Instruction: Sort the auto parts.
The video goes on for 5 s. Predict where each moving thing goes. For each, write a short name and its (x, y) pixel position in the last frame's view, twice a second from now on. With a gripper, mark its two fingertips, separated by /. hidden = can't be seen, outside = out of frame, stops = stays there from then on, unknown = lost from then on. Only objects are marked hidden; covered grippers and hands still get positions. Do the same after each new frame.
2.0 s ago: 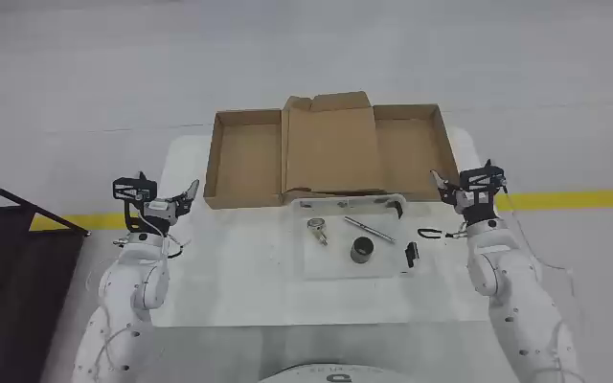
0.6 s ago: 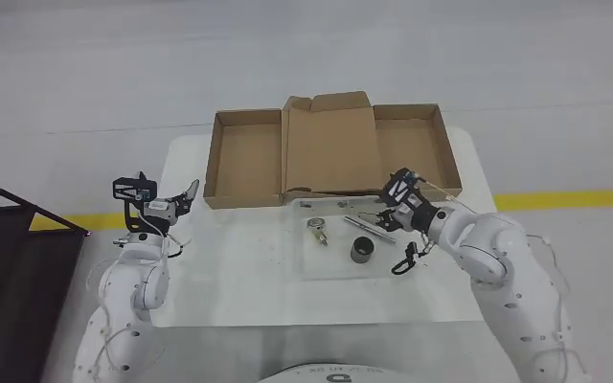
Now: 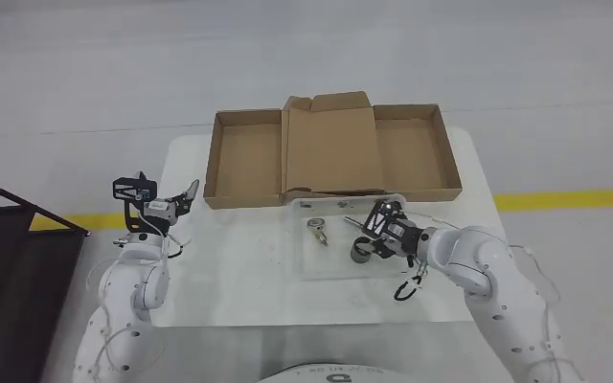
dark metal cylindrical sleeve: (361, 250) (361, 250) (361, 250) (360, 247) (355, 234) (361, 219) (375, 202) stops
robot's right gripper: (356, 251)/(378, 209) (359, 248)/(377, 213) (360, 246)/(371, 223) (356, 249)/(364, 230) (357, 234)/(357, 233) (377, 198)/(377, 197) (386, 192)/(386, 192) stops

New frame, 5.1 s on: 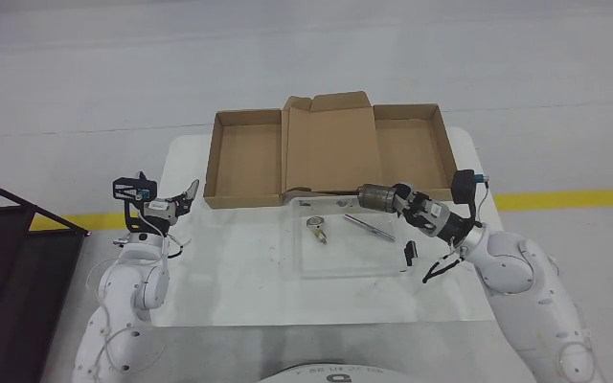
dark metal cylindrical sleeve: (377, 198) (377, 198) (395, 192) (414, 179) (419, 155) (414, 155) (411, 160) stops
robot's right gripper: (386, 192)/(386, 192) (386, 192)/(386, 191) (406, 186)/(406, 185) (416, 180)/(415, 180) (426, 151)/(427, 151) (420, 152)/(421, 152) (419, 155)/(420, 155) (409, 161)/(429, 159) (393, 158)/(424, 147) (397, 180)/(427, 157) (361, 244)/(387, 197)

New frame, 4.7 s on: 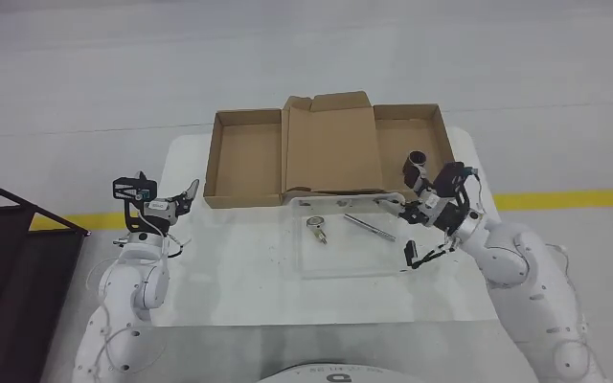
silver metal rod: (370, 228) (370, 228) (370, 228) (370, 228) (364, 229) (361, 223) (356, 222) (381, 190) (392, 180) (399, 173) (409, 157)
robot's right gripper: (377, 208)/(406, 170) (358, 243)/(377, 208) (359, 238)/(371, 215) (360, 235)/(370, 218) (364, 230)/(364, 229) (355, 231)/(355, 229) (351, 223)/(352, 222) (381, 180)/(380, 180) (392, 174)/(392, 174) (399, 164)/(398, 164) (409, 151)/(409, 151)

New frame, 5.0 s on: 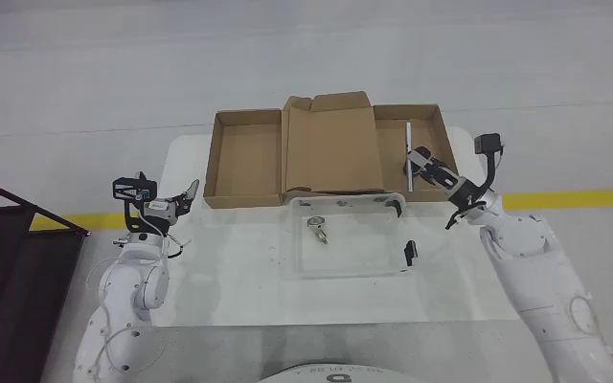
silver metal rod: (409, 157) (417, 153) (396, 145) (397, 152) (397, 160) (397, 166) stops
robot's left gripper: (137, 175)/(200, 181) (137, 175)/(200, 182) (137, 175)/(200, 182) (137, 175)/(200, 181) (137, 175)/(200, 182) (137, 175)/(200, 181) (137, 175)/(200, 182) (168, 169)/(229, 192) (234, 180)/(282, 219) (280, 194)/(314, 246) (305, 199)/(326, 253)
robot's right gripper: (409, 151)/(409, 151) (416, 147)/(416, 147) (393, 139)/(394, 139) (394, 148)/(395, 149) (385, 145)/(412, 150) (384, 139)/(399, 142) (410, 168)/(408, 159) (413, 169)/(413, 160) (437, 177)/(435, 165) stops

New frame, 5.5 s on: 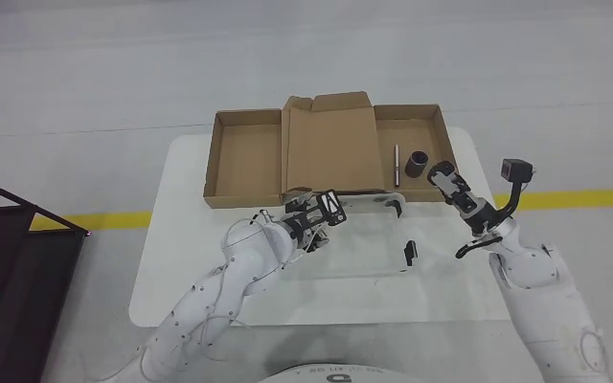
robot's left gripper: (303, 191)/(328, 243) (309, 199)/(329, 252) (316, 200)/(332, 252) (325, 208)/(338, 251) (321, 205)/(334, 244) (320, 209)/(330, 239) (322, 216)/(329, 236) (338, 228)/(338, 230) (327, 212)/(336, 239) (322, 211)/(329, 231) (320, 209)/(327, 227)

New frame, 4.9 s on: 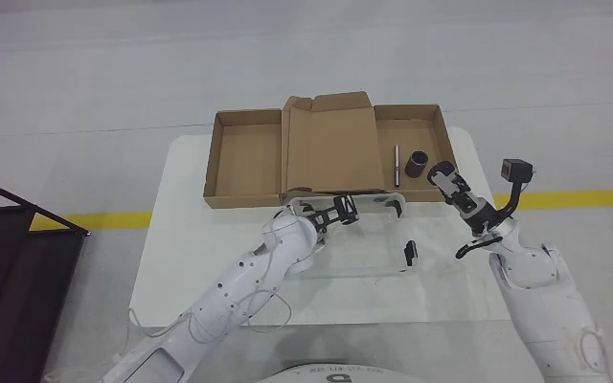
robot's left gripper: (318, 209)/(325, 227) (321, 212)/(327, 231) (319, 214)/(325, 229) (329, 218)/(329, 218) (325, 220)/(329, 237) (329, 224)/(333, 252) (324, 221)/(324, 253) (328, 210)/(329, 252) (328, 214)/(337, 262) (321, 225)/(330, 258) (316, 225)/(324, 254)

